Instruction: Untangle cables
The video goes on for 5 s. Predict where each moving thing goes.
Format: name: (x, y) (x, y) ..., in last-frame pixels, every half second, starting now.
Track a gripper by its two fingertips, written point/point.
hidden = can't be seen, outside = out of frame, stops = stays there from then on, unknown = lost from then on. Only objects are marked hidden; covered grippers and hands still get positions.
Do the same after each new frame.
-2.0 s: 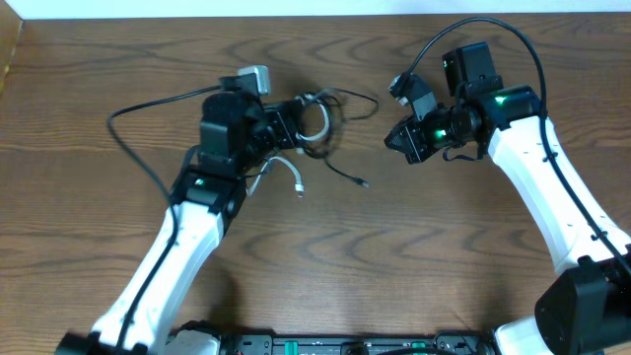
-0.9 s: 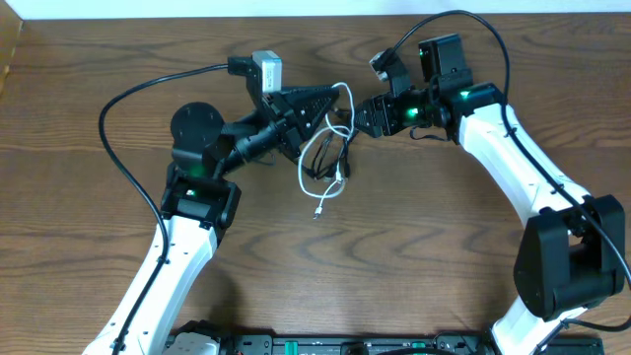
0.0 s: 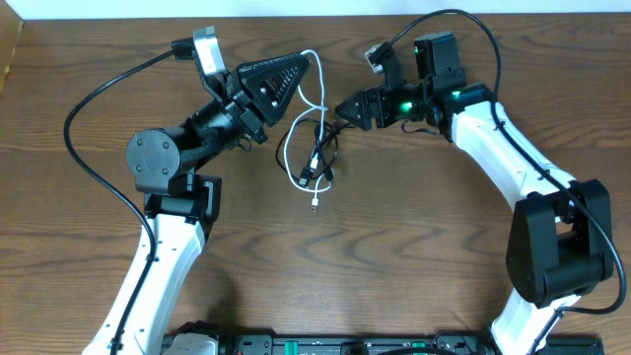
white cable: (310, 132) (300, 120) (290, 108) (291, 110) (295, 116) (273, 110) (252, 103) (244, 105) (251, 113) (254, 112) (259, 111)
black USB cable: (314, 151) (309, 143) (304, 136) (306, 140) (301, 144) (320, 134) (339, 124) (350, 122) (349, 127) stops
thin black cable: (317, 145) (308, 144) (299, 144) (300, 148) (296, 154) (316, 142) (335, 130) (346, 126) stops
robot's left gripper: (303, 57)/(304, 58) (297, 49)/(298, 50) (275, 21)/(275, 22) (276, 22)/(276, 22) (279, 25)/(279, 25) (282, 27)/(281, 27) outside outside (256, 42)/(257, 42) (239, 30)/(239, 29) (242, 31)/(241, 30)
robot's right gripper: (336, 111)/(355, 103) (313, 135)/(331, 130) (315, 140)/(331, 141) (368, 103)/(378, 90) (317, 142)/(316, 121) (297, 138)/(298, 134) (351, 111)/(351, 111) (364, 118)/(381, 117) (361, 106)/(389, 91) (295, 118)/(309, 90) (261, 111)/(275, 82)

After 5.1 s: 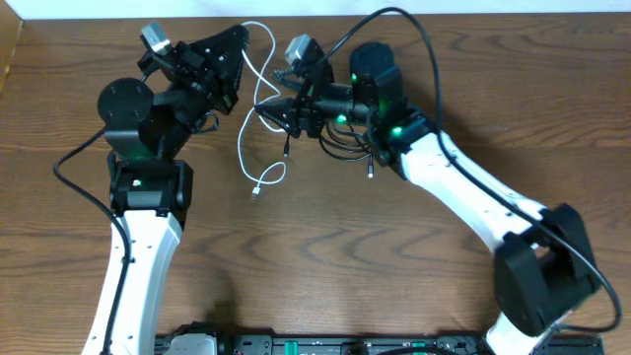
white cable: (260, 110) (274, 122) (371, 100) (467, 77) (549, 59) (572, 59) (594, 59) (603, 59) stops
robot's left gripper: (245, 32)/(245, 31) (244, 42)/(243, 37) (227, 94)/(241, 59) (231, 124)/(252, 91) (275, 128)/(309, 111) (279, 128)/(315, 114) (276, 118)/(312, 104) (278, 122)/(314, 107) (301, 142)/(338, 130) (304, 155)/(333, 145) (291, 162)/(320, 151)
robot's right gripper: (258, 109)/(271, 83) (269, 110)/(269, 110) (317, 90)/(317, 90) outside outside outside outside outside (513, 41)/(540, 50) (408, 87)/(430, 89) (383, 112)/(394, 113)

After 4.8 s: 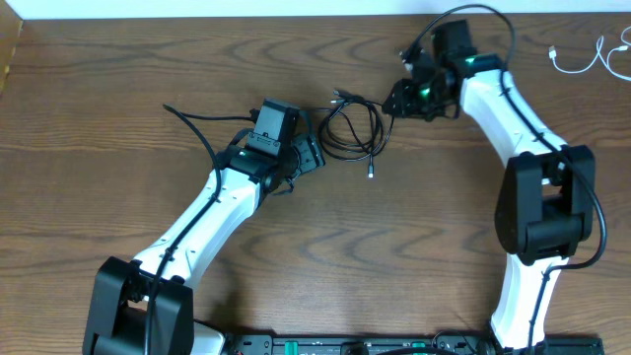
black USB cable: (349, 127) (349, 131) (357, 139) (368, 134) (372, 123) (364, 122) (340, 119) (294, 121) (281, 103) (276, 99) (283, 92)
thin black cable: (345, 131) (349, 133) (362, 136) (380, 127) (388, 118) (394, 120) (402, 117) (432, 121) (427, 125) (394, 139) (368, 150)
robot's left gripper: (291, 162)/(320, 150) (292, 158)/(321, 146) (308, 141)/(339, 131) (320, 143)/(353, 138) (316, 134)/(347, 125) (321, 123)/(337, 116) (292, 126)/(294, 125) (243, 93)/(245, 92) (231, 61)/(233, 60) (262, 48)/(264, 48) (273, 32)/(275, 31)
robot's right gripper: (384, 110)/(395, 111) (388, 117)/(388, 117) (385, 103)/(385, 103) (390, 87)/(390, 87) (410, 74)/(410, 74) (409, 75)/(409, 75) (448, 69)/(448, 69) (509, 88)/(509, 88) (502, 110)/(502, 110) (450, 102)/(479, 105) (390, 99)/(410, 87)

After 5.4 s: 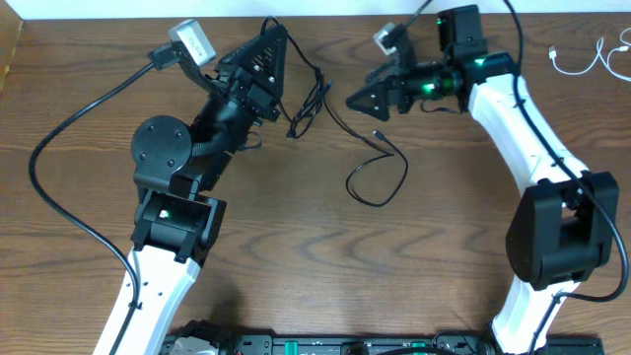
black USB cable: (294, 83) (296, 87) (293, 89) (298, 89) (311, 89) (327, 101) (343, 113) (356, 120) stops
thin black cable: (357, 154) (357, 154) (356, 153) (370, 156) (394, 161) (391, 162) (388, 163) (385, 164) (382, 166) stops
robot's left gripper: (282, 29)/(283, 29) (290, 32)/(292, 32) (292, 36)/(294, 36) (283, 33)/(284, 33) (226, 54)/(228, 53) (272, 115)/(279, 113) (298, 125)/(327, 120) (346, 115)/(375, 111) (355, 116)/(378, 110) (342, 103)/(365, 93) (357, 96)/(378, 89)
robot's right gripper: (348, 101)/(365, 80) (336, 104)/(351, 85) (301, 107)/(308, 82) (333, 100)/(333, 100) (429, 120)/(429, 120) (423, 126)/(423, 126) (411, 109)/(411, 109) (410, 99)/(410, 99) (400, 103)/(400, 103) (390, 109)/(390, 109) (386, 113)/(386, 113)

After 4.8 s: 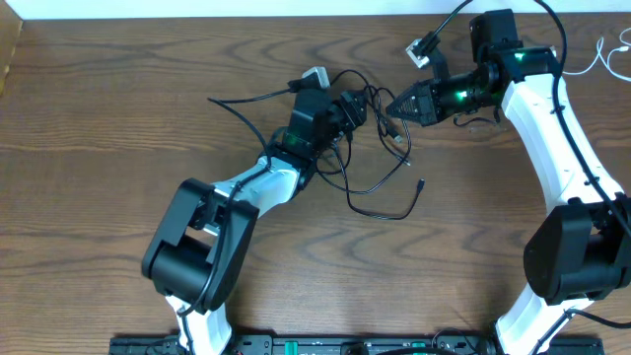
black USB cable: (357, 119) (359, 120) (357, 119) (360, 116) (363, 114) (353, 110) (340, 111) (354, 114) (369, 116) stops
thin black cable: (378, 166) (377, 170) (375, 168) (376, 166) (377, 166) (372, 166) (371, 151) (387, 138) (402, 144) (406, 152) (406, 154)
robot's left gripper: (346, 103)/(368, 93) (363, 97)/(383, 94) (359, 105)/(382, 100) (373, 113)/(395, 110) (389, 112)/(409, 114) (365, 99)/(390, 94) (338, 116)/(363, 106) (339, 127)/(345, 126) (351, 110)/(353, 110) (351, 115)/(354, 115) (358, 120)/(361, 121)
robot's right gripper: (387, 111)/(387, 111) (384, 113)/(384, 113) (380, 112)/(380, 112) (378, 105)/(378, 105) (382, 102)/(382, 102) (359, 110)/(359, 110) (365, 85)/(365, 85) (406, 58)/(406, 58) (445, 83)/(445, 83) (463, 102)/(493, 108) (425, 103)/(442, 104)

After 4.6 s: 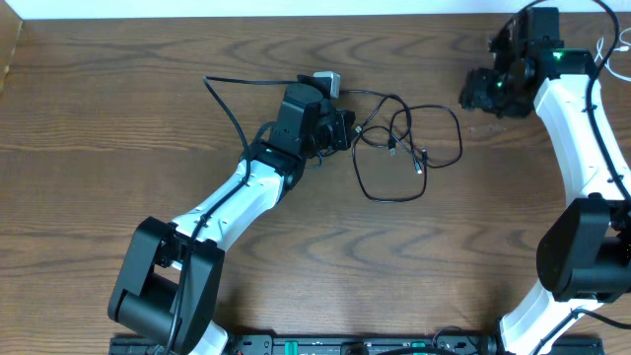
black USB cable: (371, 120) (371, 120) (371, 120) (371, 121) (366, 115) (353, 109) (342, 116) (332, 123) (313, 127) (311, 135) (321, 144)
thin black cable: (406, 154) (406, 154) (406, 154) (407, 154) (401, 152) (391, 150) (388, 151) (386, 152) (370, 147) (364, 149) (369, 153)
robot's left gripper: (351, 115)/(354, 115) (360, 121)/(363, 122) (360, 121)/(363, 121) (360, 121)/(363, 122) (360, 121)/(363, 122) (342, 110)/(353, 110) (333, 94)/(356, 97) (312, 97)/(318, 97) (294, 102)/(296, 101) (316, 87)/(317, 87) (337, 101)/(338, 102)
robot's right gripper: (458, 96)/(484, 100) (418, 114)/(432, 115) (393, 131)/(401, 132) (404, 133)/(412, 135) (403, 127)/(403, 127) (401, 80)/(401, 80) (386, 90)/(386, 90) (385, 97)/(385, 97) (425, 97)/(425, 97) (402, 82)/(422, 78) (374, 88)/(395, 89)

